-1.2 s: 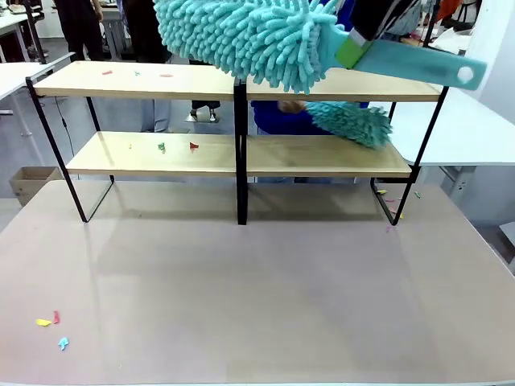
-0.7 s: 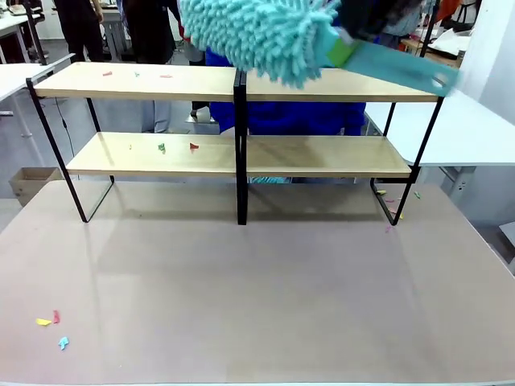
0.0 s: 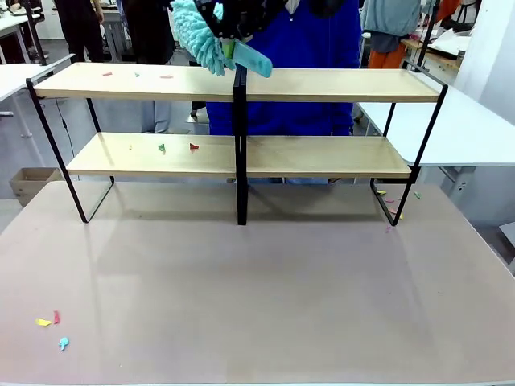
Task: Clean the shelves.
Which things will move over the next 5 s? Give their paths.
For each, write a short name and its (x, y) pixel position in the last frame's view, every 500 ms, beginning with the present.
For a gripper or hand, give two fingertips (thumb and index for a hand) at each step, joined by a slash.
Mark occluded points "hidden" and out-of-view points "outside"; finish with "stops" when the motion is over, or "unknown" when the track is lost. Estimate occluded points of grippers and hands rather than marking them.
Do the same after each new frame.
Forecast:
turquoise microfiber duster: (216, 40) (188, 60) (149, 64) (127, 63) (128, 52) (153, 28) hidden hidden hidden hidden hidden
teal microfiber duster: hidden hidden hidden hidden (233, 142) (208, 90) (205, 115) (170, 117) (134, 119) (100, 121) (117, 116)
orange paper scrap: (107, 73) (107, 73) (107, 73) hidden (107, 256) stops
mint green paper scrap: (137, 74) (137, 74) hidden hidden (136, 256) stops
pink paper scrap: (166, 76) (166, 76) (124, 76) (80, 137) (72, 262) (83, 295) stops
green paper scrap: (162, 147) (162, 147) (162, 147) (162, 147) (162, 147) (162, 147) (162, 147) hidden hidden hidden (50, 199)
red paper scrap: (194, 146) (194, 146) (194, 146) (194, 146) (194, 146) (194, 146) (194, 146) hidden hidden hidden (88, 195)
thin yellow paper scrap: (130, 146) (130, 146) (130, 146) (130, 146) (130, 146) (130, 146) (130, 146) hidden hidden hidden (64, 208)
right gripper: (228, 57)/(235, 55) (200, 76)/(207, 75) (163, 76)/(169, 73) (163, 72)/(167, 66) (193, 47)/(197, 42) (220, 21)/(223, 15) outside outside outside outside outside
hand on the left: (230, 169)/(227, 179) (229, 175)/(224, 183) (231, 173)/(228, 182) (233, 150)/(229, 159) (224, 105)/(220, 115) (202, 44)/(195, 49) (202, 61)/(193, 66) (176, 66)/(168, 71) (156, 72)/(148, 77) (158, 80)/(150, 85) (176, 87)/(168, 93)

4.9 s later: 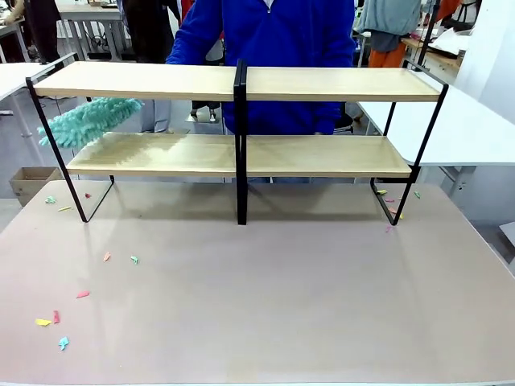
turquoise microfiber duster: hidden hidden hidden hidden hidden (427, 260) (389, 274) (361, 281) (352, 278) (345, 281) (343, 281)
teal microfiber duster: (100, 117) (188, 115) (219, 162) (219, 165) (220, 168) (220, 170) hidden hidden hidden hidden hidden
left gripper: outside outside outside outside outside (82, 167)/(85, 201) (91, 197)/(94, 229) (98, 216)/(100, 246) stops
right gripper: outside outside outside outside outside outside outside (436, 283)/(435, 276) (424, 259)/(423, 256) (440, 221)/(438, 229) (446, 203)/(445, 216)
hand on the left: (171, 84)/(163, 90) (199, 98)/(191, 104) (209, 143)/(204, 150) (211, 146)/(205, 153) (213, 148)/(207, 156) (214, 150)/(208, 158) outside outside outside outside outside

